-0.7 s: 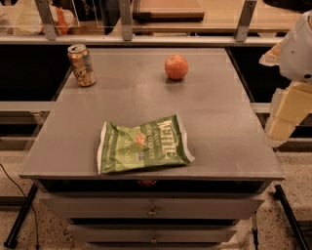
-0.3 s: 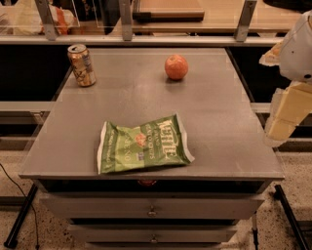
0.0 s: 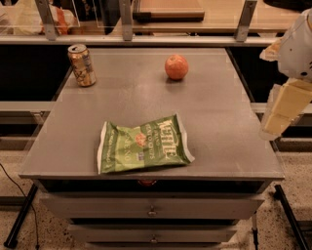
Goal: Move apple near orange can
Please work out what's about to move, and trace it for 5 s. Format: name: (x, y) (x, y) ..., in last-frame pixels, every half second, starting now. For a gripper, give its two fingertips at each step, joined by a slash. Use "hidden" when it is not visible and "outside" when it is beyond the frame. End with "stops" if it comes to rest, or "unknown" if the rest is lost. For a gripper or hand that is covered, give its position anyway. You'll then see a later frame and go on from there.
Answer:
robot gripper: (266, 136)/(261, 56) (244, 111)/(249, 45) (235, 103)/(243, 44) (228, 101)/(236, 46) (210, 95)/(220, 42) (189, 92)/(202, 42) (179, 89)/(198, 41) (173, 86)/(196, 40) (171, 83)/(193, 43) (170, 79)/(188, 48) (170, 76)/(181, 54)

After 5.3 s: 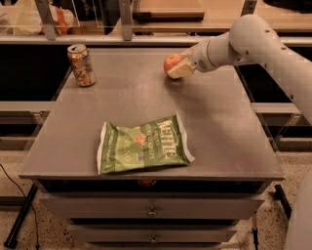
red apple: (175, 66) (174, 60) (174, 49) (167, 51) (151, 58) (134, 63) (117, 69) (104, 73) (98, 75) stops
robot gripper: (170, 74)/(177, 57) (170, 69)/(177, 50) (171, 58)/(178, 37) (164, 60)/(171, 39) (150, 66)/(155, 46) (134, 72)/(138, 51) (117, 77)/(120, 56) (105, 82)/(107, 60) (99, 83)/(101, 62) (98, 83)/(99, 62) (97, 82)/(99, 62)

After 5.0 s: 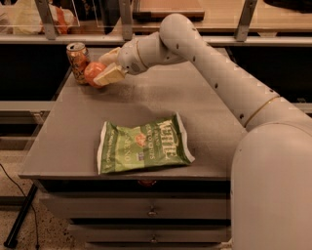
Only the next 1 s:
red apple: (96, 75) (101, 73) (107, 68)
robot gripper: (97, 82)/(99, 62) (102, 94)/(110, 49) (107, 90)/(115, 43)

